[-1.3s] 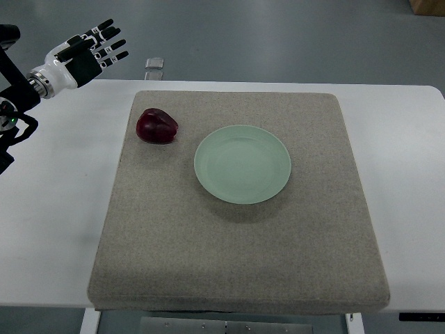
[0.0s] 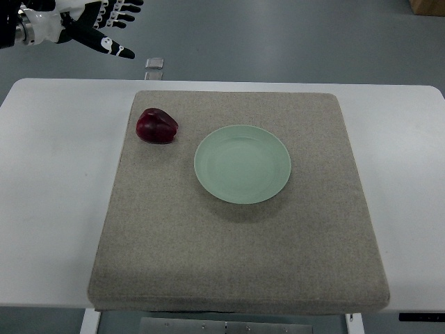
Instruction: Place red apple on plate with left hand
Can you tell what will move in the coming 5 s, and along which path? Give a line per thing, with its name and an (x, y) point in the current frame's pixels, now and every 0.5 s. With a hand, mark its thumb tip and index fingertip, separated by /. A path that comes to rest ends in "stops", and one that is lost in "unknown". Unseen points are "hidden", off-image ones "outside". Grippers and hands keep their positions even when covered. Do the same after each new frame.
dark red apple: (157, 126) (157, 126) (157, 126) (156, 128) (155, 130) (171, 136) (198, 143) (226, 151) (234, 157) stops
black and white robot hand: (133, 56)/(143, 2) (138, 93)/(158, 47) (142, 131)/(173, 91) (144, 148)/(177, 115) (145, 151)/(174, 125) (162, 157)/(190, 133) (188, 164)/(219, 139) (215, 172)/(247, 146) (224, 173)/(262, 138) (218, 129)/(246, 77) (190, 68)/(192, 22)

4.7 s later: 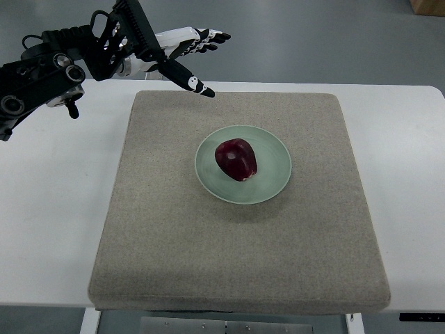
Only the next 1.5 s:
black and white robot hand: (213, 95)/(230, 36) (171, 49)/(164, 13) (110, 51)/(132, 28) (107, 54)/(129, 31)

